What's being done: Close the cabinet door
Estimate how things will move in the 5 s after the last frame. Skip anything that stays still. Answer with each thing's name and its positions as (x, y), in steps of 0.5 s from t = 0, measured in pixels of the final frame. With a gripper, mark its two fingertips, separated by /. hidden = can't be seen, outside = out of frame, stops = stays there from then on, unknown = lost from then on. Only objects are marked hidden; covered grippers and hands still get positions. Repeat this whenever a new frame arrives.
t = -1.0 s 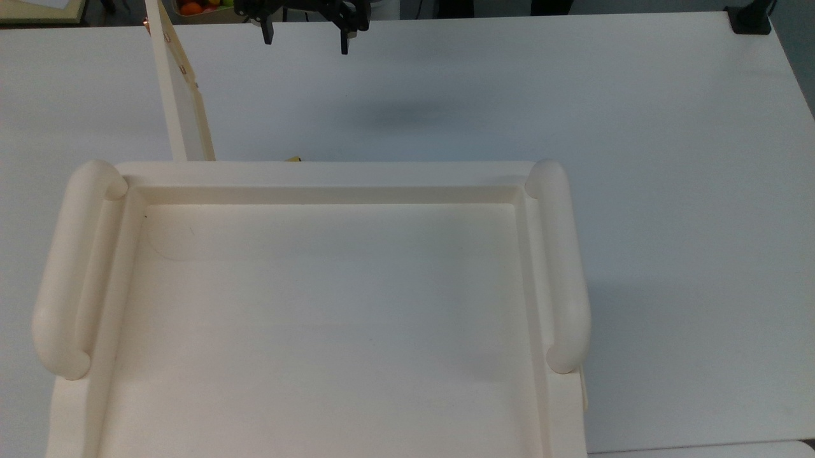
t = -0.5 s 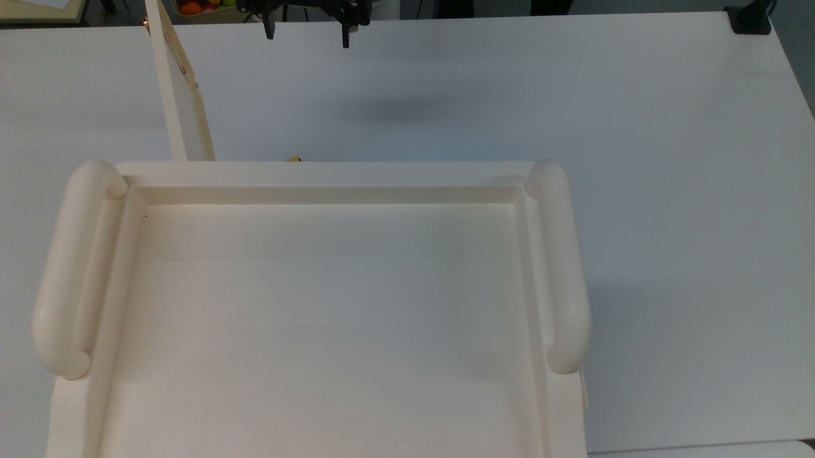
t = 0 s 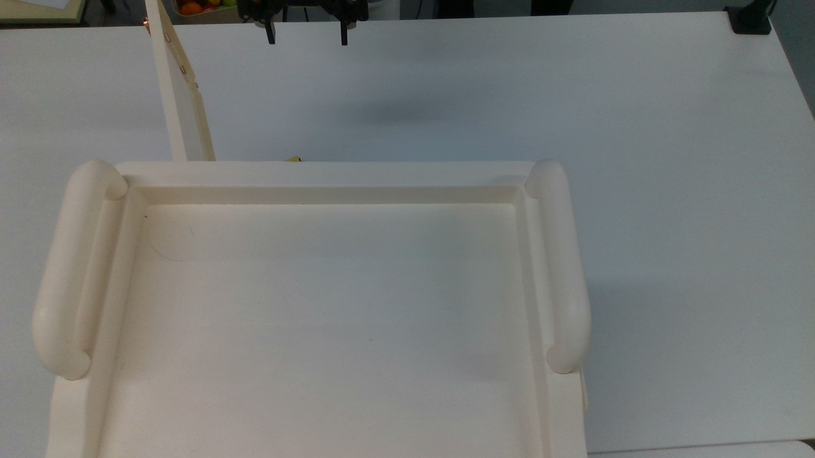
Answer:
white wooden cabinet door: (187, 112) (187, 112) (187, 112) (187, 112) (187, 112) (192, 112) (283, 123) hidden hidden hidden hidden
gripper: (278, 44)/(344, 46) (307, 51)/(316, 52) (301, 31)/(301, 31) outside (81, 38)/(82, 38) (95, 103)/(96, 103) (244, 139)/(245, 139) (318, 182)/(319, 182) (348, 204)/(348, 204) (357, 210)/(358, 210) (333, 144)/(334, 144)

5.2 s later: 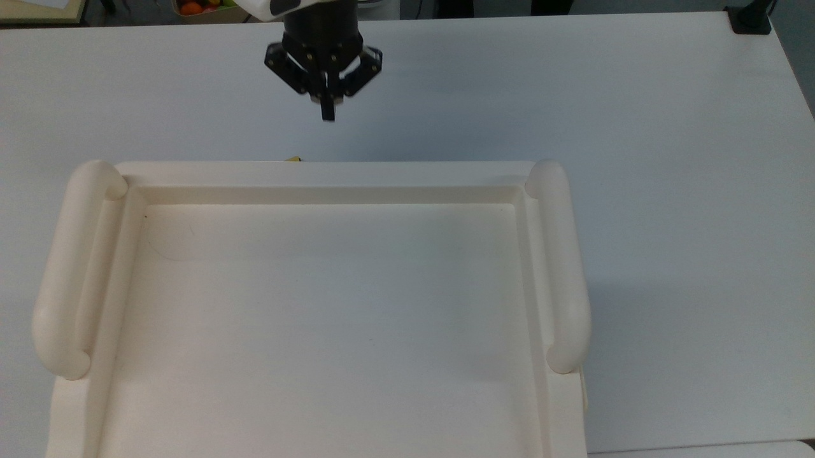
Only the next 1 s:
gripper: (328, 117)/(329, 117) (309, 24)/(312, 24) (270, 8)/(329, 10)

